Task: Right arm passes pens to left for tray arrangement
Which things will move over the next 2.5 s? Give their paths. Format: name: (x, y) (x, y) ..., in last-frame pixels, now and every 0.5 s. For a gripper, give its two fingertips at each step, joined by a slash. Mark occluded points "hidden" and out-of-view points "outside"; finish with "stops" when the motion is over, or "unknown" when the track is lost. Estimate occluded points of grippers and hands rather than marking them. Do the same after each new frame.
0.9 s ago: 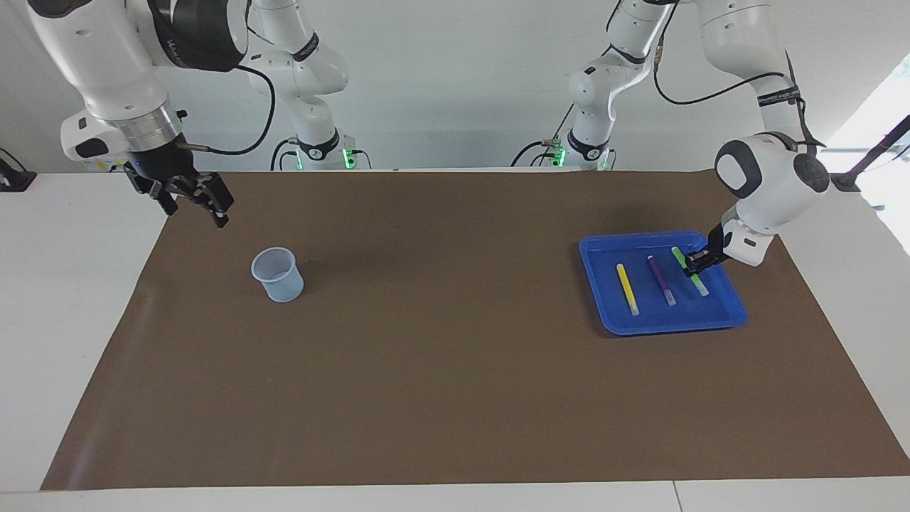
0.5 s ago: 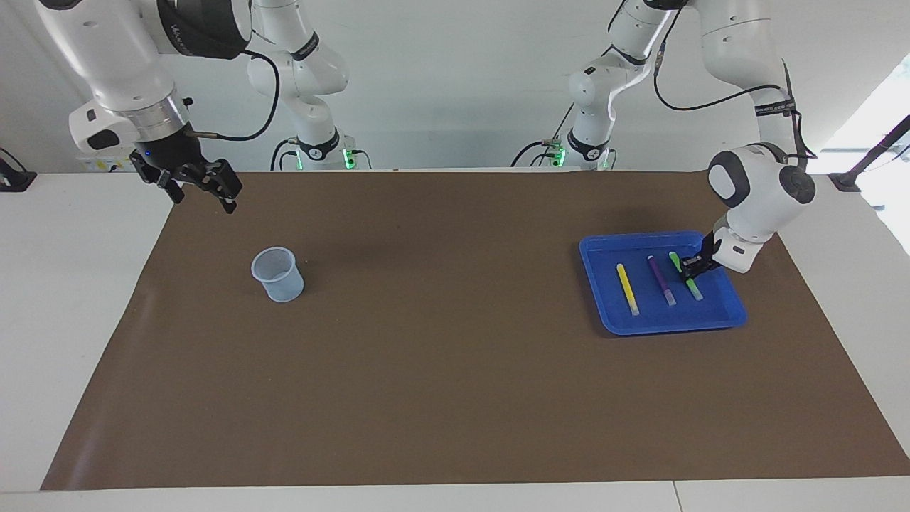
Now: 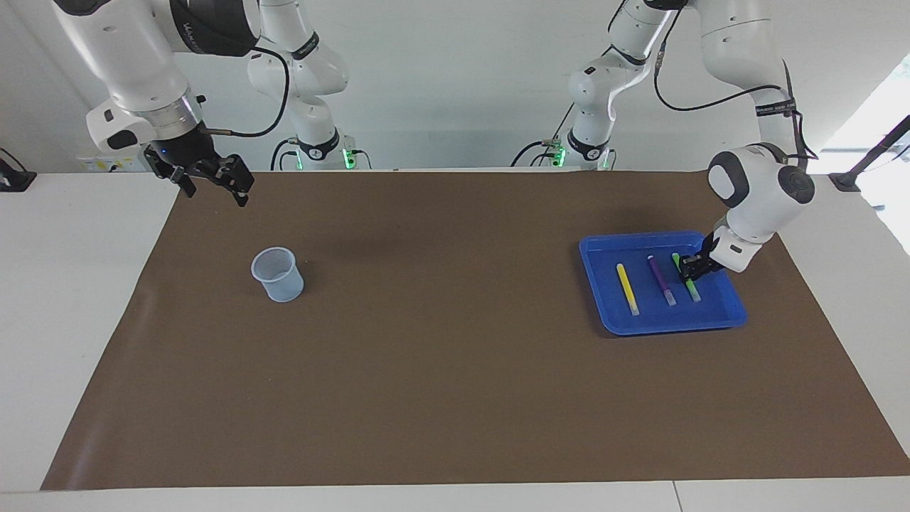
robot's left gripper: (686, 279)/(695, 278) (679, 277)/(712, 273) (696, 267)/(731, 261) (687, 231)/(727, 224) (683, 173)/(725, 166) (690, 190)/(731, 180)

